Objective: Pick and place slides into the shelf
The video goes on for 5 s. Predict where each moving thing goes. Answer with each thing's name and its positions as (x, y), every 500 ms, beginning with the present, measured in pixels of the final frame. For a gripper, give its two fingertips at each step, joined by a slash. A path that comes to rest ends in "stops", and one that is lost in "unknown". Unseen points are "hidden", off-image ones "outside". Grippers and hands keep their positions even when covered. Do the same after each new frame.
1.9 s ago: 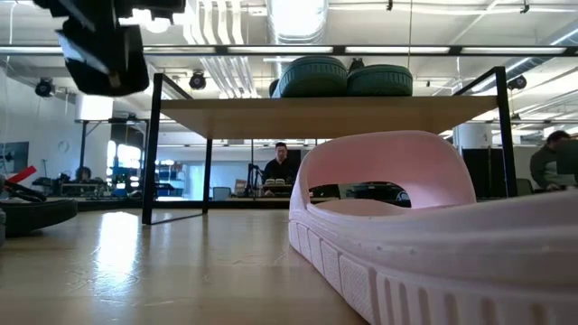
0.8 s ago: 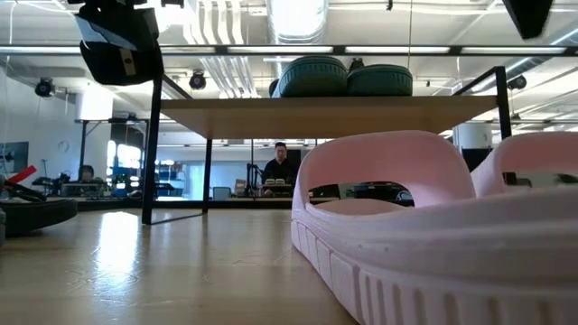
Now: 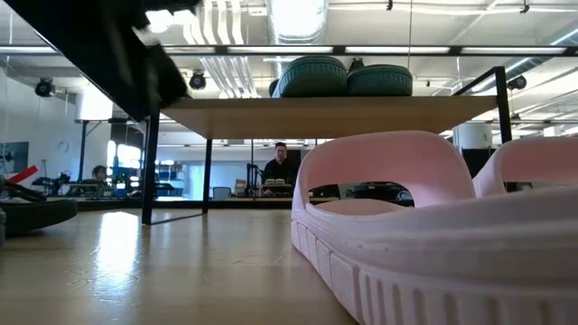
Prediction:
pink slide sandal: (436, 231) (436, 231) (465, 223) (477, 220) stops
pink slide sandal: (540, 190) (540, 190) (554, 188) (560, 188) stops
robot's left gripper: (144, 112)/(121, 87) (248, 212)/(241, 207) (352, 187)/(354, 183) (31, 70)/(16, 61) outside outside outside outside outside outside outside
robot's right gripper: outside outside outside outside outside outside outside outside (443, 21)/(421, 42) (403, 42)/(402, 59) (392, 50)/(393, 65)

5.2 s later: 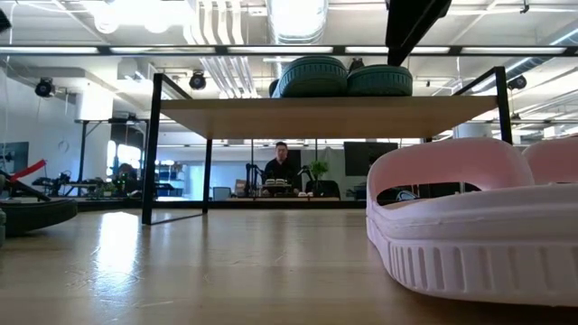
black slide sandal: (25, 212) (25, 212) (25, 212) (25, 212) (31, 204) (62, 161) (92, 119) (134, 127) (185, 201) stops
robot's left gripper: outside (10, 161)/(6, 164) (27, 86)/(27, 86) outside outside outside (87, 68)/(87, 68) (178, 141)/(178, 142) (176, 130)/(181, 138) outside outside
robot's right gripper: (394, 49)/(394, 65) (394, 49)/(394, 65) (400, 49)/(398, 64) (414, 50)/(409, 64) (411, 58)/(406, 69) (411, 59)/(406, 70) (405, 45)/(408, 57) (444, 18)/(446, 24) (471, 2)/(467, 11) outside/(485, 1) outside/(484, 0)

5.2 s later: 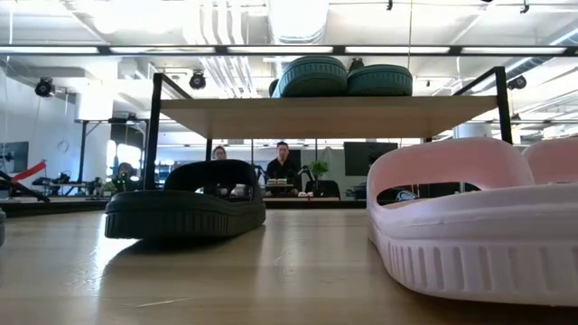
black slide sandal: (1, 227) (10, 218) (20, 208) (14, 204) (20, 206) (20, 206) (20, 206) (20, 206) (25, 204) (29, 203) (34, 166)
robot's left gripper: outside outside outside outside (3, 133)/outside (25, 160)/(24, 162) (60, 46)/(60, 46) (11, 69)/outside outside outside (34, 179)/(22, 193)
robot's right gripper: outside/(486, 0) outside/(486, 0) outside outside/(488, 0) outside/(480, 4) outside/(480, 4) outside outside outside/(492, 8) (507, 40)/(499, 40) (507, 40)/(499, 40)

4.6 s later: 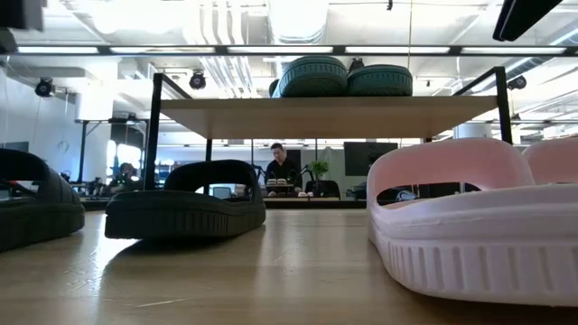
black slide sandal: (185, 202) (185, 202) (185, 202) (193, 202) (209, 202) (193, 202) (184, 201) stops
black slide sandal: (29, 203) (34, 160) (98, 111) (255, 72) (337, 83) (288, 142) (276, 147) (280, 202) (280, 208) stops
robot's left gripper: outside (37, 184)/(29, 194) (107, 20)/(107, 19) (286, 78)/(286, 78) (324, 83)/(324, 83) (308, 157)/(308, 157) (290, 146)/(294, 150) (285, 145)/(297, 161) (238, 67)/(235, 17) (182, 18)/outside outside
robot's right gripper: (507, 40)/(499, 40) (507, 40)/(499, 40) (507, 35)/(501, 37) (495, 2)/(496, 12) (505, 0)/(506, 12) (514, 2)/(513, 14) (515, 3)/(514, 15) (523, 3)/(520, 16) outside outside outside

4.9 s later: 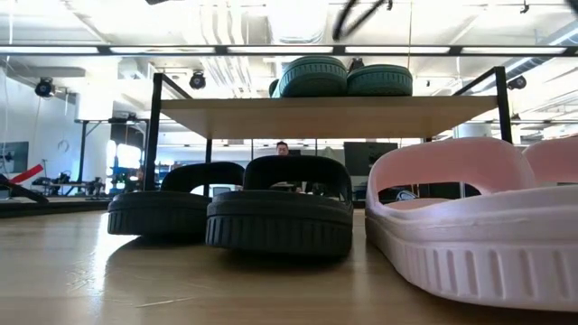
pink slide sandal: (480, 222) (480, 222) (447, 224) (441, 225) (441, 225) (439, 222) (404, 206) (396, 202) stops
pink slide sandal: (560, 188) (558, 188) (521, 197) (514, 200) (515, 200) (513, 200) (512, 202) (511, 202) (505, 201) (501, 201) (499, 200)
black slide sandal: (182, 201) (182, 201) (157, 201) (152, 200) (152, 200) (152, 200) (166, 202) stops
black slide sandal: (280, 208) (280, 208) (218, 208) (206, 209) (206, 209) (207, 209) (261, 205) (275, 204) stops
robot's left gripper: (160, 0)/outside outside (149, 5)/outside (101, 44)/outside outside outside outside outside outside outside outside
robot's right gripper: outside outside (575, 204)/(575, 203) outside outside outside (397, 175)/(403, 177) outside outside outside outside

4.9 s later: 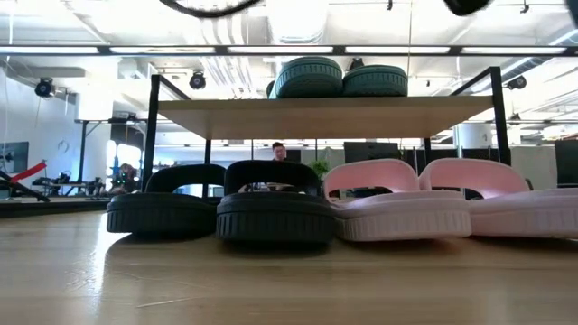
pink slide sandal: (398, 202) (398, 202) (398, 202) (395, 202) (388, 202) (380, 200) (380, 200) (380, 200) (363, 199) stops
pink slide sandal: (499, 200) (499, 200) (499, 200) (499, 200) (499, 200) (499, 200) (467, 200) stops
robot's left gripper: outside (4, 2)/outside (7, 8)/outside (21, 16)/outside (26, 21)/outside (30, 24)/outside (32, 28)/outside (37, 30)/outside (37, 30)/outside (38, 32)/outside (22, 58)/outside
robot's right gripper: outside outside outside (514, 177)/(520, 180) (399, 208)/(404, 208) outside (525, 203)/(528, 201) (430, 225)/(434, 225) (393, 211)/(398, 213) (290, 218)/(295, 220) (282, 168)/(287, 171)

